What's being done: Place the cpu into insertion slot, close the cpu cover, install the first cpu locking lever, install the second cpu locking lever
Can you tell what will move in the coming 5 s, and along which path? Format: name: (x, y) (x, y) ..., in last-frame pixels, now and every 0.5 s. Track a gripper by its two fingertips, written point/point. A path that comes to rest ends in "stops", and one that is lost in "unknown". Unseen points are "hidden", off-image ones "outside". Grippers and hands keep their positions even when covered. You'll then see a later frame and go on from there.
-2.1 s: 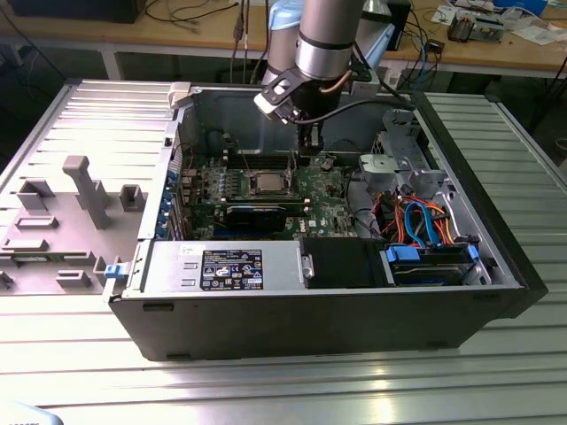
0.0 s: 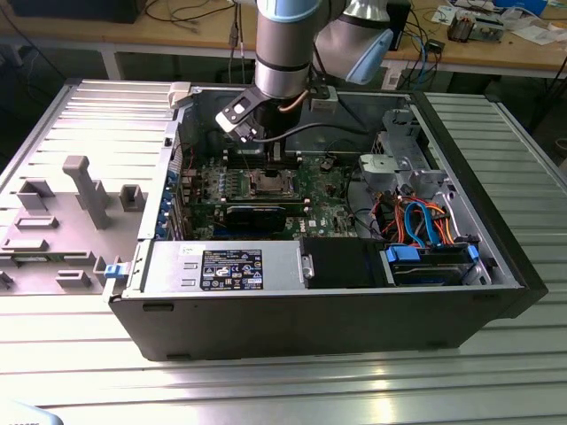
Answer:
gripper: (271, 176)/(271, 176) (265, 179)/(265, 178) (263, 180)/(263, 180) (262, 180)/(262, 180) (258, 180)/(258, 180) (260, 181)/(260, 181) (271, 181)/(271, 181) (281, 181)/(281, 181) (282, 177)/(282, 177) (283, 172)/(283, 172) (283, 170)/(283, 170)

